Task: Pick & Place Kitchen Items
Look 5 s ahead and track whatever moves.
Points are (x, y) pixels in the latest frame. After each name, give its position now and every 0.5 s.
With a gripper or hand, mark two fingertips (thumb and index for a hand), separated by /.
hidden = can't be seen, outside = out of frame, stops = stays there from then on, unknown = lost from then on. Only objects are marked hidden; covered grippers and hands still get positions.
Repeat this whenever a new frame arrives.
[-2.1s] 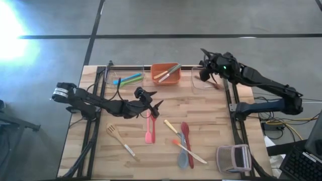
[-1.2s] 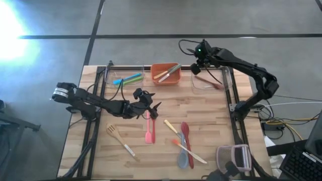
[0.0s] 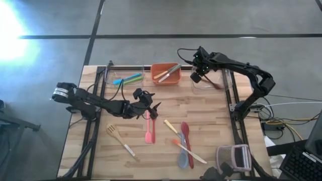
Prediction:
robot's right gripper: (198, 73)/(198, 73) (198, 75)/(198, 75) (197, 75)/(198, 75) (196, 78)/(199, 75) (198, 78)/(201, 73) (195, 79)/(198, 74) (199, 100)/(201, 95) (200, 130)/(201, 124) (198, 151)/(200, 146) (193, 158)/(194, 152) (195, 160)/(196, 154)

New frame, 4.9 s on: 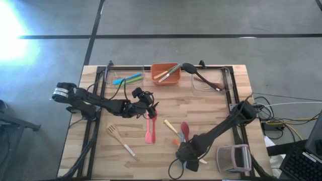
orange brush with wooden handle: (189, 151) (190, 149) (190, 149) (191, 144) (193, 140) (193, 126) (192, 104) (193, 81) (184, 70) hidden hidden
robot's right gripper: (194, 160)/(195, 154) (197, 157)/(199, 152) (198, 155)/(198, 153) (196, 154)/(197, 153) (199, 148)/(200, 146) (199, 134)/(200, 132) (198, 110)/(198, 109) (196, 87)/(197, 85) (193, 70)/(193, 68) (186, 64)/(185, 62) (184, 64)/(183, 62)

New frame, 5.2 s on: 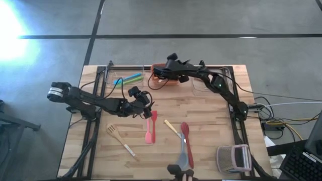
human hand: (182, 180)/(185, 174) (179, 180)/(181, 176) (176, 180)/(178, 175) (174, 179)/(176, 171) (173, 178)/(174, 171) outside outside outside outside outside outside
robot's left gripper: (149, 93)/(154, 102) (149, 93)/(154, 102) (149, 93)/(154, 102) (149, 93)/(154, 102) (149, 93)/(154, 102) (149, 93)/(154, 102) (149, 93)/(154, 102) (149, 93)/(154, 102) (151, 101)/(155, 110) (144, 112)/(149, 119) (142, 115)/(148, 120)
robot's right gripper: (183, 65)/(182, 63) (178, 68)/(178, 67) (178, 70)/(176, 68) (177, 69)/(175, 68) (175, 69)/(172, 65) (174, 66)/(172, 61) (176, 70)/(176, 66) (182, 86)/(183, 84) (186, 98)/(186, 97) (188, 100)/(189, 98) (199, 103)/(199, 102)

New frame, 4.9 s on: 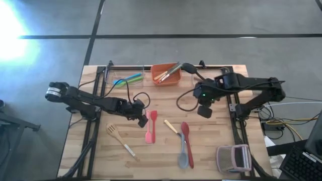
robot's left gripper: (142, 114)/(148, 120) (144, 115)/(151, 120) (147, 119)/(153, 124) (145, 118)/(151, 123) (145, 122)/(152, 128) (145, 128)/(151, 135) (147, 132)/(152, 139) (145, 135)/(150, 142) (146, 136)/(152, 144) (147, 133)/(152, 144) (147, 129)/(152, 139)

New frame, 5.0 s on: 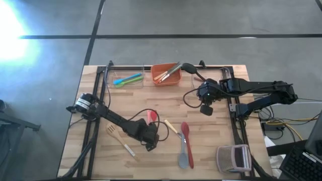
pink spatula: (150, 127) (152, 126) (153, 126) (153, 126) (153, 126) (153, 126) (153, 126) (153, 126) (153, 126) (152, 122) (151, 115)
robot's left gripper: (147, 129)/(152, 139) (145, 131)/(149, 138) (146, 135)/(146, 136) (146, 132)/(150, 139) (150, 127)/(156, 135) (151, 121)/(157, 129) (154, 115)/(161, 121) (154, 114)/(161, 120) (155, 113)/(160, 118) (157, 112)/(158, 113) (159, 113)/(159, 113)

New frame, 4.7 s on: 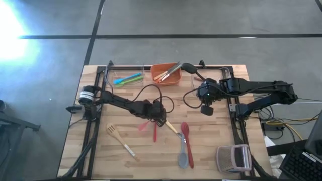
pink spatula: (151, 119) (151, 112) (153, 110) stops
robot's left gripper: (158, 113)/(158, 113) (159, 115)/(159, 115) (156, 113)/(160, 118) (148, 107)/(154, 113) (151, 106)/(154, 114) (156, 112)/(152, 120) (161, 116)/(157, 124) (160, 118)/(155, 125) (161, 115)/(157, 122) (161, 117)/(157, 124) (159, 119)/(157, 122)

